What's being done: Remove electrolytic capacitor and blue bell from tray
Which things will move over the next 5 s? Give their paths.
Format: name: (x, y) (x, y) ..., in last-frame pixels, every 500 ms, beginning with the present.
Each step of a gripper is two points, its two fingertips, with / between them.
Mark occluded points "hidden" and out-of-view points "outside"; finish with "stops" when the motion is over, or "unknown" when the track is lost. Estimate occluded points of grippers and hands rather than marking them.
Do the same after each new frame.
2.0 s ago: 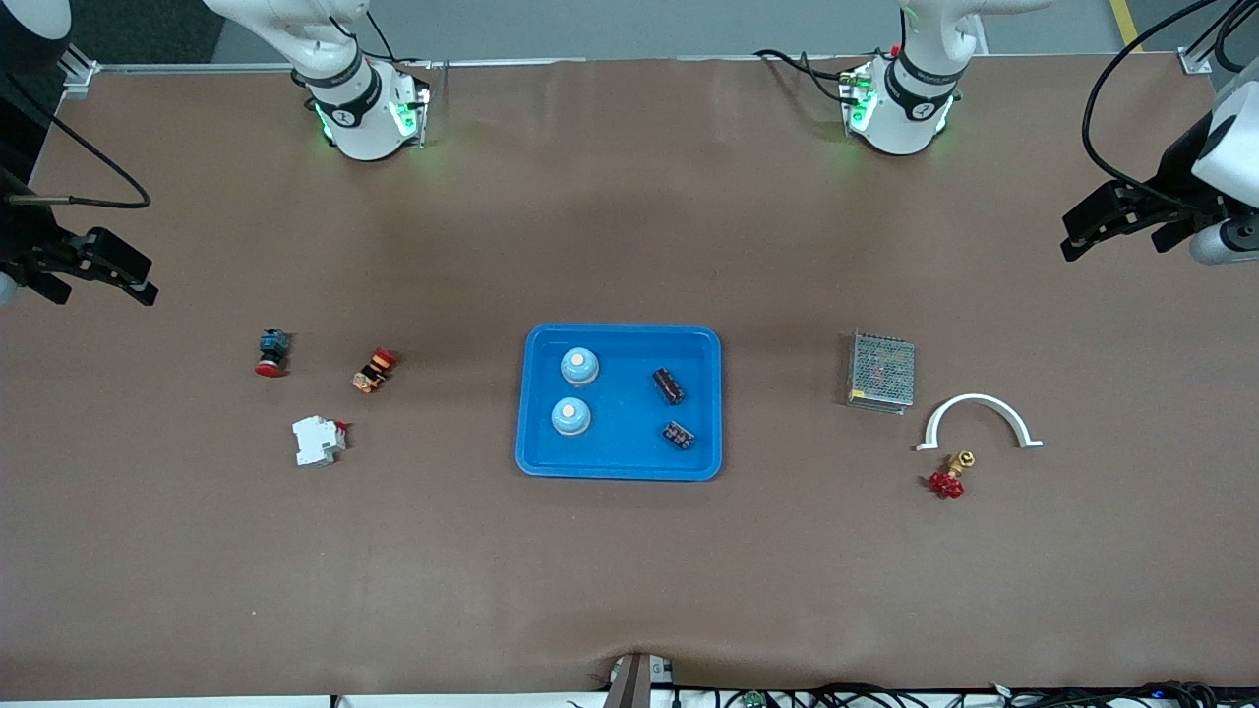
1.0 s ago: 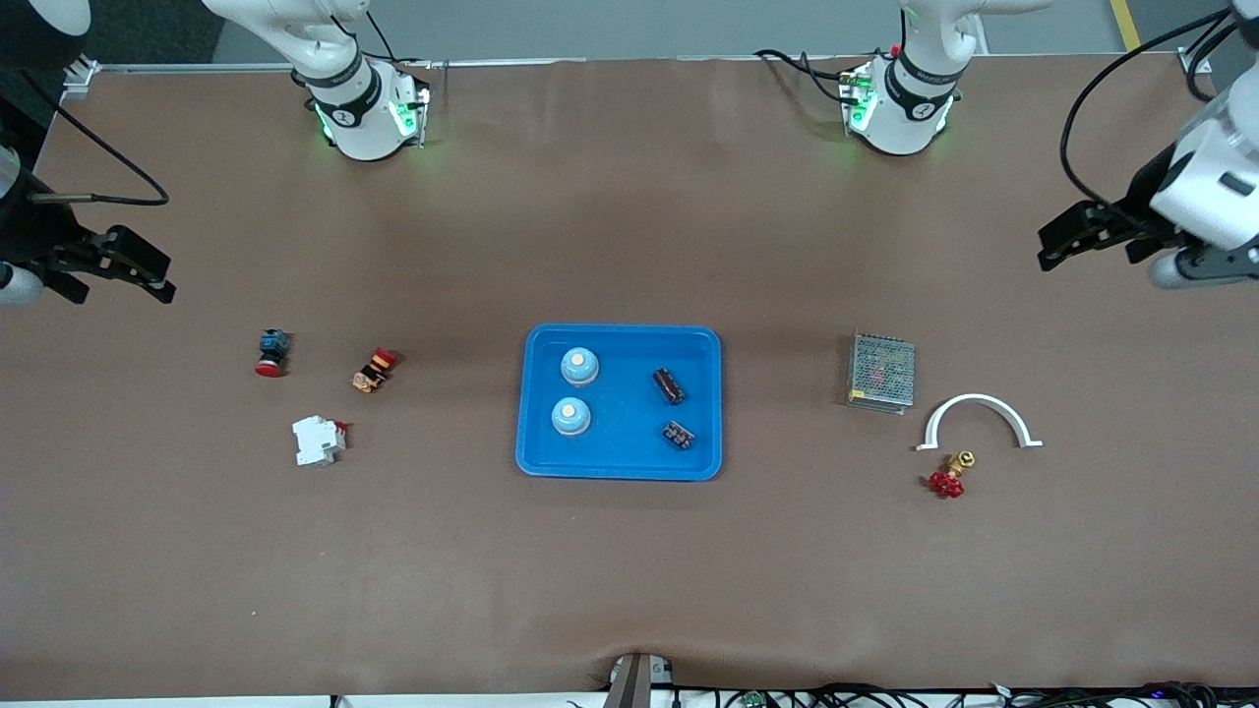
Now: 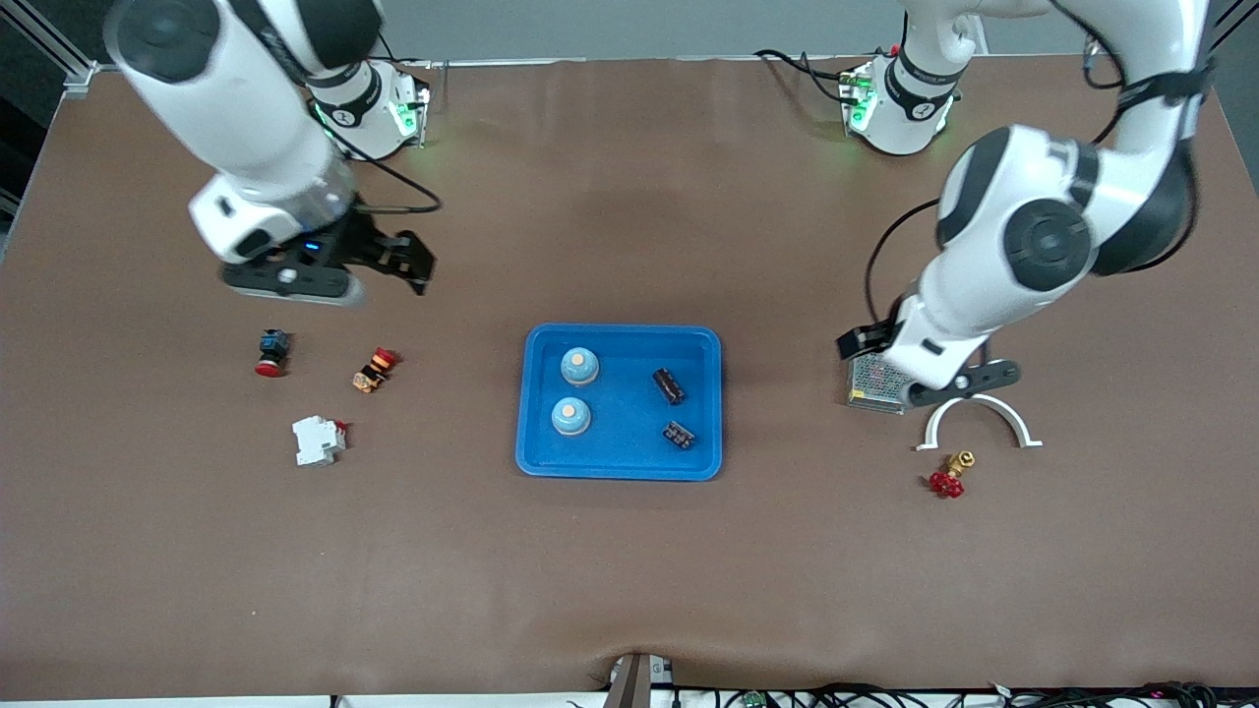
dark brown cylindrical capacitor: (669, 385) (669, 385) (669, 385) (669, 385) hidden hidden hidden hidden hidden hidden (962, 350)
robot's left gripper: (854, 352)/(916, 337) (753, 391)/(801, 367) (684, 408)/(718, 385) (660, 407)/(689, 388) (658, 399)/(682, 383) (666, 402)/(679, 393) (735, 395)/(750, 385) (848, 374)/(865, 365) (943, 358)/(960, 349) (967, 352)/(982, 343) (959, 359)/(973, 351)
robot's right gripper: (345, 281)/(416, 288) (457, 310)/(523, 308) (523, 334)/(582, 329) (538, 353)/(592, 349) (544, 358)/(596, 354) (550, 359)/(601, 355) (551, 363)/(602, 359) (555, 363)/(604, 359) (558, 364)/(606, 360) (566, 365)/(600, 362) (554, 362)/(590, 355)

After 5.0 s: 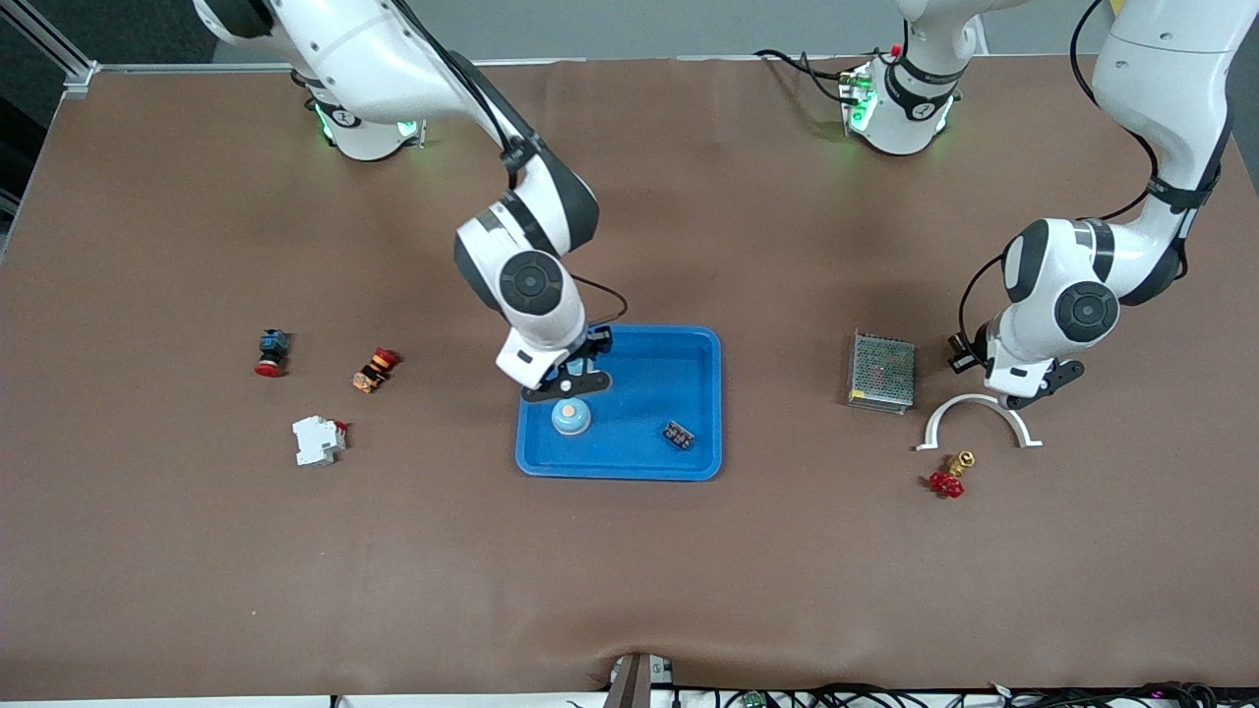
light blue bell: (580, 364) (443, 395) (295, 429) (246, 453) (241, 468) (256, 470) stops
black capacitor with grey stripe: (679, 435) (679, 435) (679, 435) (679, 435) (679, 435) (679, 435) (679, 435) (678, 435) (703, 440) (764, 451) (855, 461)
robot's left gripper: (959, 359)/(973, 351) (954, 380)/(994, 356) (944, 406)/(990, 377) (860, 440)/(900, 403) (765, 453)/(800, 411) (693, 457)/(722, 417) (667, 446)/(688, 421) (667, 440)/(685, 420) (671, 447)/(683, 433) (745, 459)/(758, 443) (850, 458)/(866, 445)
robot's right gripper: (554, 362)/(590, 355) (420, 401)/(457, 380) (281, 443)/(307, 409) (227, 475)/(247, 438) (225, 486)/(241, 450) (241, 488)/(257, 453) (246, 490)/(262, 456) (239, 499)/(261, 450) (224, 495)/(248, 441) (241, 469)/(280, 417) (330, 417)/(385, 380)

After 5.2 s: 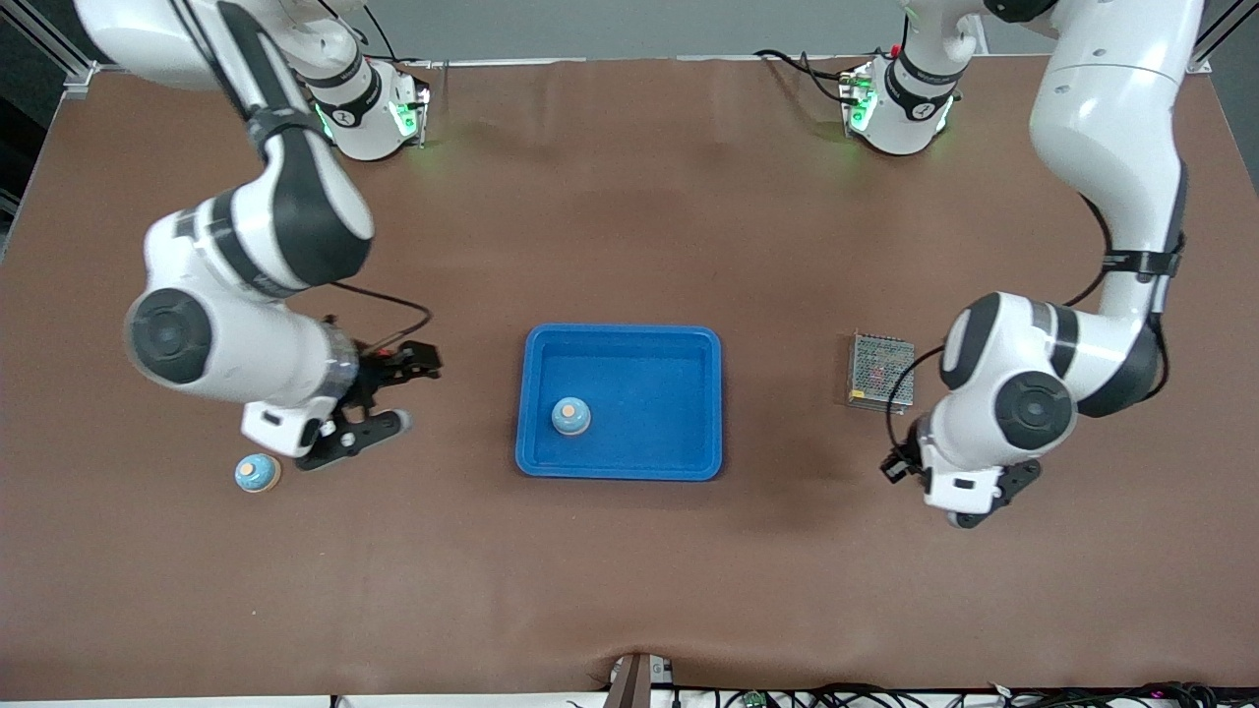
black capacitor with grey stripe: (903, 464) (993, 464) (1014, 467) (1003, 472) stops
robot's left gripper: (893, 460)/(910, 447) (982, 459)/(1000, 448) (1021, 466)/(1040, 457) (995, 473)/(1012, 464) (990, 484)/(1031, 464) (1044, 494)/(1101, 468) (1094, 470)/(1166, 449) (1125, 396)/(1205, 379) (1105, 317)/(1190, 304) (1090, 262)/(1173, 252) (1092, 253)/(1174, 242)
robot's right gripper: (373, 398)/(432, 372) (495, 386)/(557, 379) (522, 419)/(579, 416) (535, 423)/(590, 417) (548, 415)/(600, 407) (544, 421)/(596, 411) (548, 422)/(598, 412) (555, 423)/(591, 417) (555, 422)/(589, 416) (526, 388)/(565, 380) (397, 363)/(438, 345)

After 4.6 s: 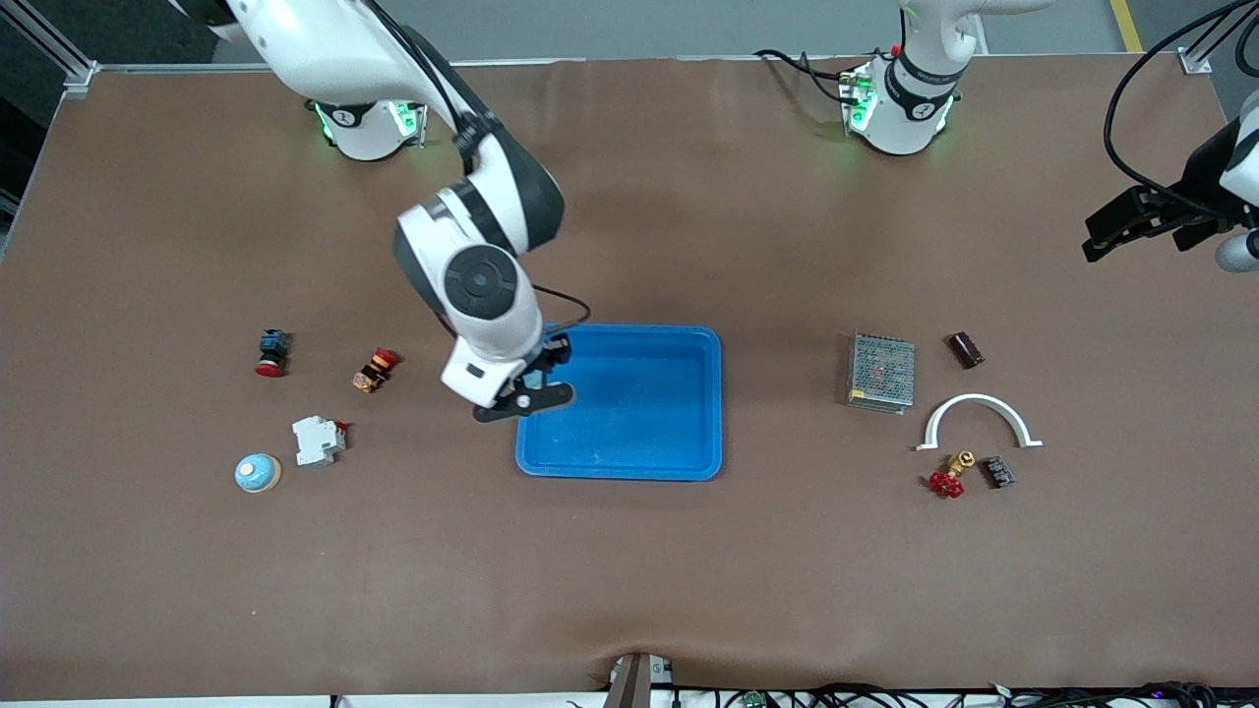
robot's left gripper: (1090, 255)/(1173, 245) (1090, 253)/(1172, 243) (1085, 254)/(1168, 244) (1078, 261)/(1159, 251) (1075, 264)/(1156, 255) stops
robot's right gripper: (503, 377)/(543, 367) (355, 356)/(395, 336) (274, 356)/(308, 332) (293, 356)/(324, 334) (301, 369)/(329, 346) (308, 374)/(335, 351) (309, 375)/(338, 351) (295, 381)/(334, 348) (291, 382)/(340, 354) (336, 319)/(400, 302) (218, 258)/(299, 247)

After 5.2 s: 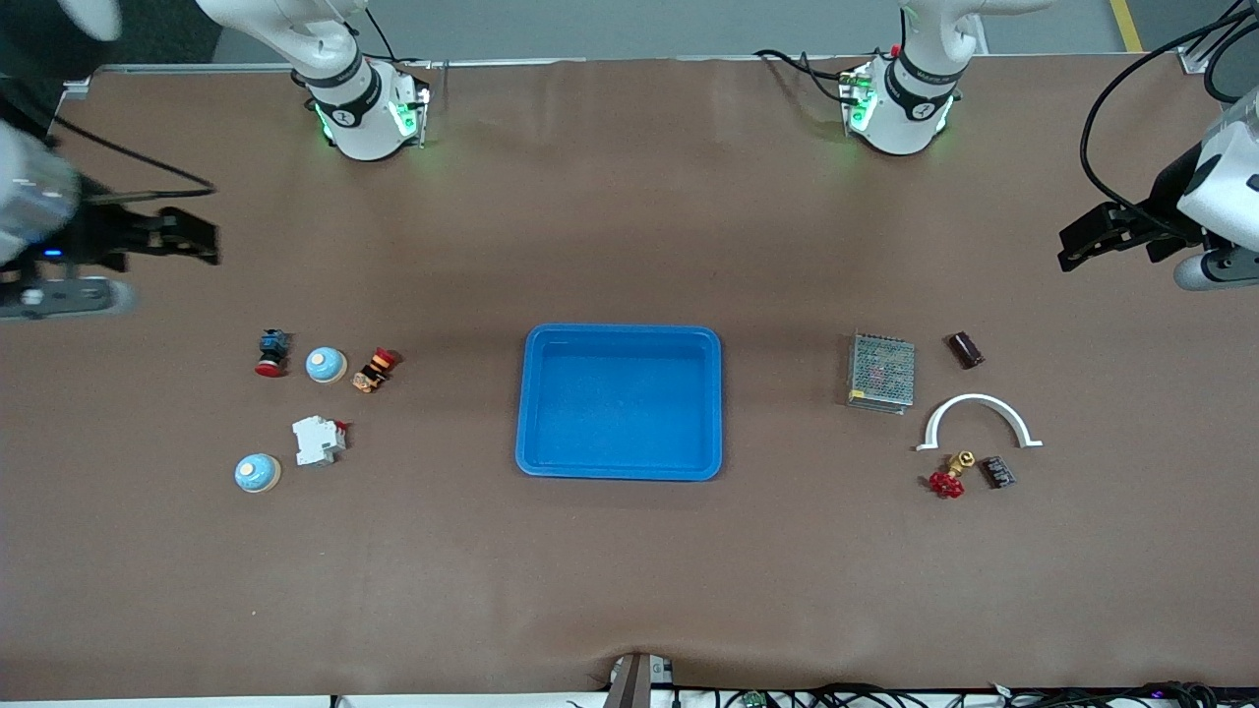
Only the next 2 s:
robot's right gripper: (127, 264)/(211, 257) (21, 315)/(112, 311) (53, 315)/(139, 311) (71, 273)/(154, 273) (67, 278)/(151, 278)

